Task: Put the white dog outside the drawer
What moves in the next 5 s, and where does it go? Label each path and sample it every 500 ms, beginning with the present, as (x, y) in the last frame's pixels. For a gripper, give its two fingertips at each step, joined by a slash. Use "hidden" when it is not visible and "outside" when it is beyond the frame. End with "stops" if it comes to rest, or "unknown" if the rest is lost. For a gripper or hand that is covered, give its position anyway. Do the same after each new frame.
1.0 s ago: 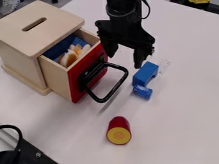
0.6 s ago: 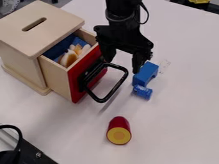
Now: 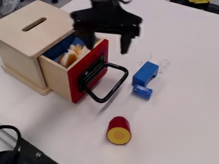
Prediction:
white and brown toy dog: (75, 56) (75, 56) (75, 56) (75, 56) (75, 57) (75, 57) (75, 58) (107, 42) (139, 26) (171, 10) (178, 31)
black robot gripper: (90, 49)/(124, 53) (58, 46)/(92, 40) (46, 52)/(75, 37) (56, 62)/(79, 44) (60, 65)/(81, 48) (64, 67)/(81, 52) (68, 68)/(82, 56) (97, 51)/(112, 40) (125, 33)/(142, 24) (153, 15)/(173, 7) (163, 34)/(181, 29)

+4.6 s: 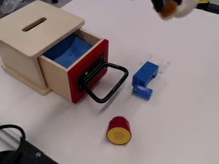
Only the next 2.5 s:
white and brown toy dog: (177, 7) (179, 37) (180, 67) (180, 79) (179, 79) (178, 79)
black robot gripper: (159, 11)/(179, 4) (163, 40)/(181, 35) (168, 68)/(183, 66) (169, 74)/(188, 72) (169, 65)/(195, 61) (169, 57)/(200, 53)

